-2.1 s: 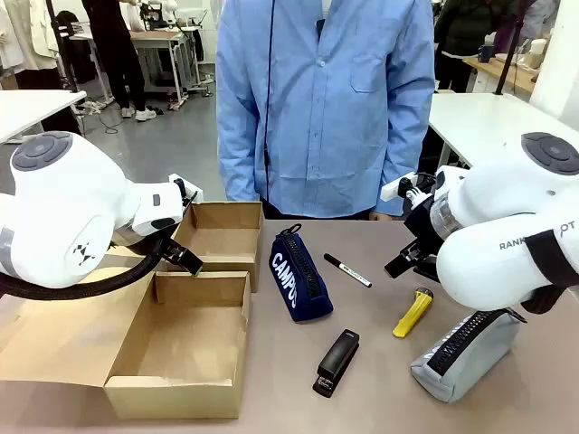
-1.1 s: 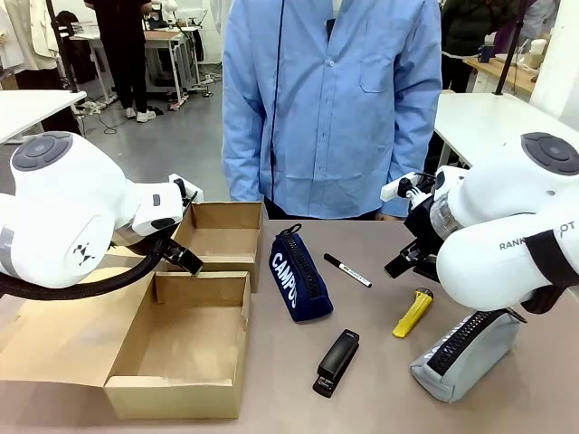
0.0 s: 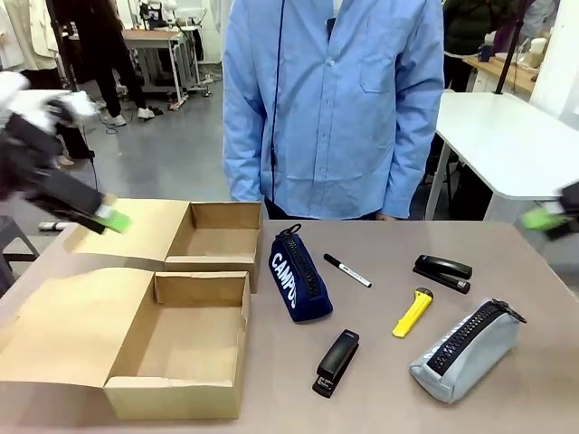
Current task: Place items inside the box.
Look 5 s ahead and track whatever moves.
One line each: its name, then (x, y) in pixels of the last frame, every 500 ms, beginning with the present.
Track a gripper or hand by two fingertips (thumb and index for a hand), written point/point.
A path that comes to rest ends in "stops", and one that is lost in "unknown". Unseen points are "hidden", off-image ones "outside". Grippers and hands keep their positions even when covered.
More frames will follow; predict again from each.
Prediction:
gray CAMPUS pencil case: (467, 351) (467, 351) (467, 351) (467, 351) (467, 352) (445, 302) (379, 228) (290, 181) (208, 211) (207, 239) (208, 238)
hand on the left: outside outside outside outside outside (279, 204)/(272, 211) (286, 181)/(281, 192) (280, 155)/(273, 169) (213, 186)/(191, 190) (215, 227)/(194, 231) outside
hand on the right: (377, 220)/(385, 230) (377, 220)/(385, 230) (377, 220)/(385, 230) (378, 184)/(375, 197) (444, 300)/(455, 321) (444, 277)/(461, 296) (374, 201)/(390, 216) (308, 154)/(315, 168) (370, 205)/(372, 214) (389, 219)/(394, 227) outside
robot's left gripper: (98, 217)/(89, 224) outside outside outside stops
robot's right gripper: outside/(575, 222) outside outside outside outside outside outside (554, 282)/(559, 277) (523, 289)/(532, 302) (443, 329)/(425, 349) (377, 384)/(357, 428)

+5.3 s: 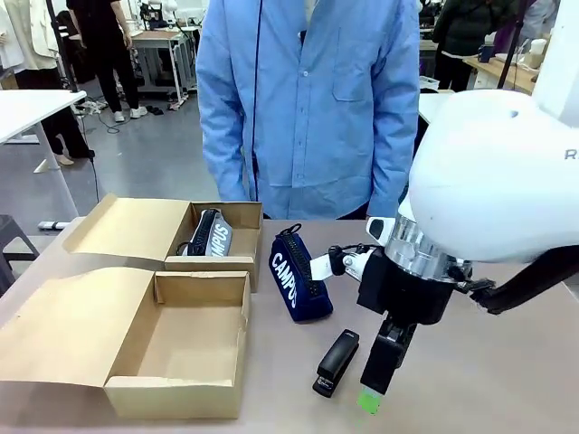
black stapler: (337, 363) (337, 363) (337, 363) (337, 363) (337, 363) (335, 363) (334, 359) (338, 365) (351, 368) (383, 371) (362, 341)
white marker with black cap: hidden hidden hidden hidden hidden hidden hidden hidden (329, 182) (277, 191) (239, 221)
hand on the left: outside outside outside outside outside outside outside (290, 214)/(283, 220) (310, 183)/(312, 194) (278, 175)/(277, 188) (251, 207)/(241, 223)
hand on the right: outside outside outside outside outside outside outside outside (333, 179)/(327, 189) (342, 190)/(341, 200) outside
robot's right gripper: (385, 373)/(365, 410) (379, 362)/(367, 409) (345, 336)/(359, 376) (318, 332)/(342, 373) (326, 364)/(341, 384) (329, 373)/(334, 379) (325, 367)/(337, 381) (326, 370)/(339, 385) (337, 371)/(350, 386) (377, 380)/(380, 398) (356, 338)/(343, 342)

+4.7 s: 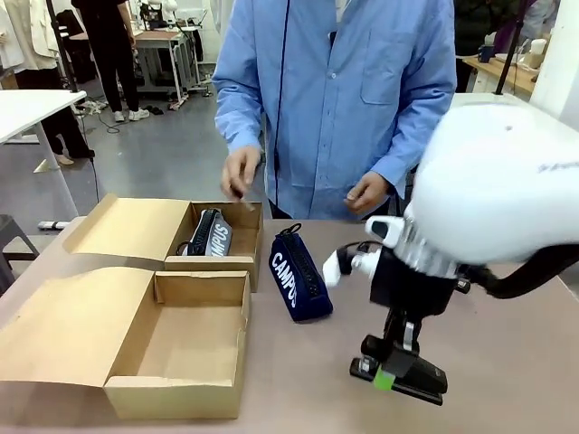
black stapler: (399, 372) (338, 321) (329, 325) (266, 326) (193, 331) (200, 335) (207, 339) (208, 346) (209, 353) stops
white marker with black cap: (242, 198) (238, 236) (236, 245) (234, 246) hidden hidden hidden hidden hidden hidden (234, 247)
hand on the left: (248, 184)/(241, 196) (253, 223)/(241, 241) (253, 229)/(240, 249) (252, 224)/(238, 245) outside outside outside outside outside outside outside
hand on the right: (348, 198)/(349, 208) outside outside outside outside outside outside outside outside (381, 208)/(385, 217) (407, 309)/(431, 321)
robot's right gripper: (382, 369)/(379, 384) (311, 306)/(296, 300) (333, 328)/(318, 328) (241, 320)/(218, 310) (201, 328)/(178, 323) (214, 334)/(192, 332) (233, 331)/(183, 326) (231, 330)/(184, 326) (233, 327)/(180, 321) (250, 313)/(195, 307) (304, 318)/(252, 307)

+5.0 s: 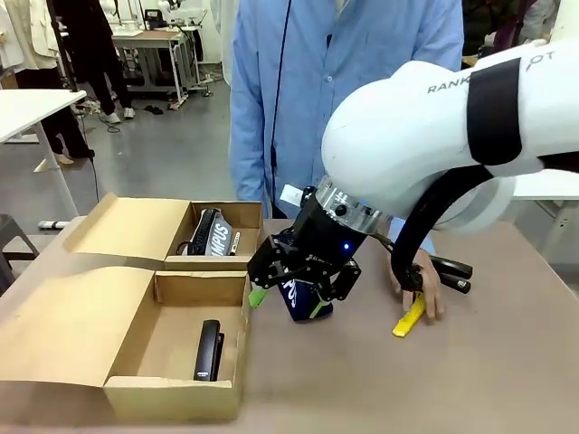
yellow utility knife: (413, 313) (394, 281) (344, 210) (290, 194) (245, 230) (247, 235) (250, 241) stops
hand on the left: outside outside (302, 183)/(301, 193) (291, 190)/(295, 201) (248, 229)/(244, 241) outside outside outside outside outside outside
hand on the right: (407, 309)/(431, 321) (388, 273)/(395, 290) (350, 203)/(349, 216) (343, 184)/(337, 195) (383, 219)/(389, 227) outside outside (358, 220)/(365, 228) outside outside (358, 217)/(365, 225)
robot's right gripper: (304, 318)/(252, 307) (294, 317)/(242, 309) (312, 314)/(262, 304) (444, 322)/(417, 287) (519, 317)/(538, 268) (517, 320)/(538, 273) (517, 318)/(538, 271) (517, 318)/(538, 271) (489, 308)/(494, 266) (392, 293)/(352, 280) (404, 308)/(360, 315)

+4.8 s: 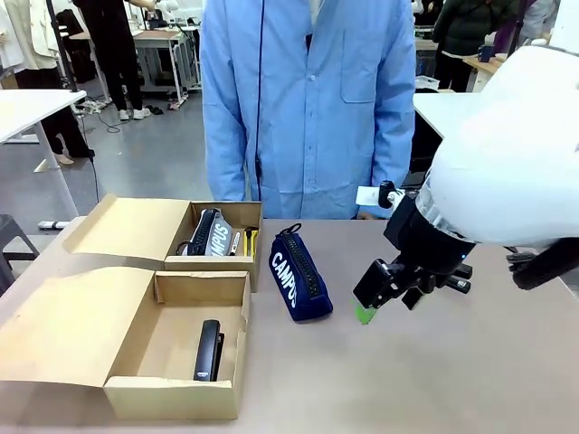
black stapler: (443, 273) (443, 273) (434, 257) (345, 194) (297, 213) (249, 231) (232, 240) (236, 241) stops
hand on the left: outside outside (275, 217)/(270, 223) (342, 177)/(341, 191) (299, 197)/(295, 209) (257, 216)/(250, 227) (249, 213)/(242, 222) (263, 193)/(259, 201) (272, 182)/(269, 188) outside outside
hand on the right: (358, 217)/(365, 225) outside (436, 250)/(454, 273) (343, 188)/(360, 207) outside outside outside outside outside outside outside
robot's right gripper: (405, 310)/(361, 319) (394, 307)/(349, 326) (401, 305)/(358, 325) (485, 372)/(438, 387) (479, 345)/(424, 333) (424, 311)/(373, 308) (338, 265)/(292, 272) (318, 271)/(276, 282) (328, 281)/(289, 291) (313, 289)/(299, 293) (312, 287)/(301, 290)

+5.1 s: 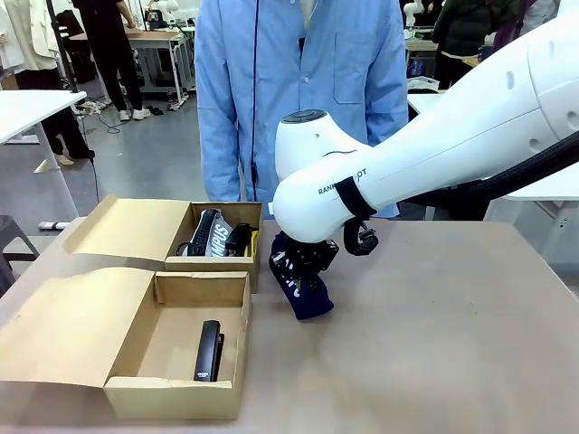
navy CAMPUS pencil case: (300, 275) (316, 278) (422, 333) (475, 339) (533, 324) (572, 308) (539, 289) (506, 270) (474, 257) (445, 265) (417, 273)
cardboard box with hinged lid: (185, 241) (185, 241) (185, 241) (185, 239) (185, 237) (187, 236) (197, 239) (207, 241) (215, 243) stops
hand on the left: outside outside outside outside outside (175, 169)/(175, 191) (206, 180)/(203, 195) (236, 192)/(231, 198) (261, 202)/(254, 202) (265, 208)/(258, 211) (268, 214)/(262, 220)
hand on the right: outside outside (356, 215)/(362, 223) (288, 213)/(289, 227) (205, 212)/(198, 239) (147, 212)/(134, 250) (184, 221)/(177, 251) (221, 229)/(220, 253) (256, 233)/(260, 250) (284, 217)/(286, 231) (311, 201)/(312, 211)
robot's right gripper: (310, 286)/(303, 288) (328, 292)/(325, 293) (440, 354)/(436, 354) (448, 364)/(444, 364) (550, 343)/(546, 341) (566, 286)/(565, 282) (466, 288)/(464, 284) (460, 289)/(457, 285) (504, 264)/(501, 260) (484, 271)/(481, 268) (419, 288)/(415, 286)

